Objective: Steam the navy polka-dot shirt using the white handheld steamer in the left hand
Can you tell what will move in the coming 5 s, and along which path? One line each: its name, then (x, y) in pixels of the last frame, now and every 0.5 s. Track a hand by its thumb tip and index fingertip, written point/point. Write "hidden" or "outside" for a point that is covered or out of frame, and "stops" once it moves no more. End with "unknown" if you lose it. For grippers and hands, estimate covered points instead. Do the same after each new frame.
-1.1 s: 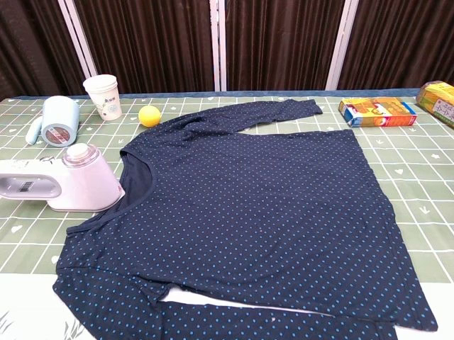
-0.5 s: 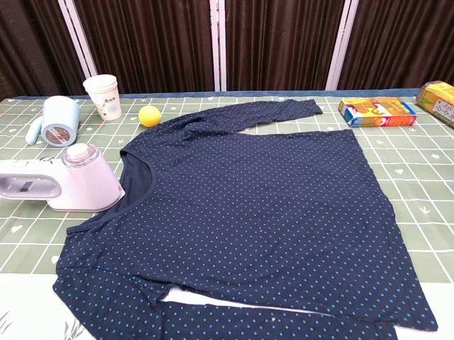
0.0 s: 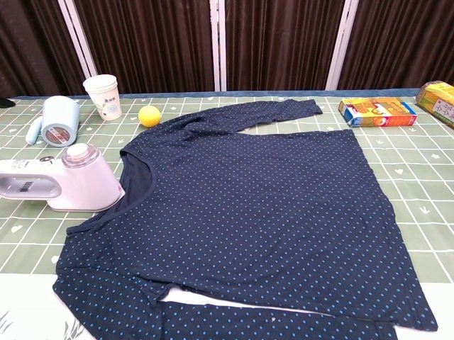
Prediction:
white handheld steamer: (65, 181) (65, 181) (65, 181) (65, 181) (77, 162) (124, 149) (165, 157) (190, 172) (199, 183) (208, 197) (218, 210)
left five-fingered robot hand: (0, 177)/(15, 104) (22, 188)/(52, 126) (41, 186)/(58, 152) (50, 183)/(54, 161) (65, 163)/(69, 140) (116, 149)/(119, 125) (158, 155)/(161, 132) (184, 169)/(187, 146) (192, 179)/(196, 156) (200, 193)/(205, 169) (208, 205)/(214, 181)

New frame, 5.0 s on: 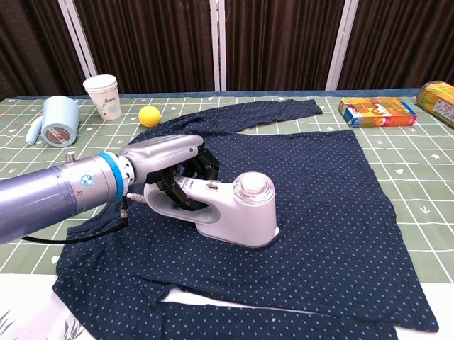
white handheld steamer: (218, 210) (207, 200) (185, 189) (180, 189) (199, 199) (217, 207) (205, 201) (180, 191) (162, 172) (135, 141) (76, 147)
left five-fingered robot hand: (208, 205)/(214, 181) (198, 197)/(203, 173) (177, 187)/(181, 164) (171, 187)/(176, 164) (189, 196)/(194, 172) (207, 203)/(214, 178) (195, 199)/(201, 174) (171, 190)/(174, 166) (153, 172)/(156, 148) (128, 143)/(129, 120) (71, 150)/(74, 120)

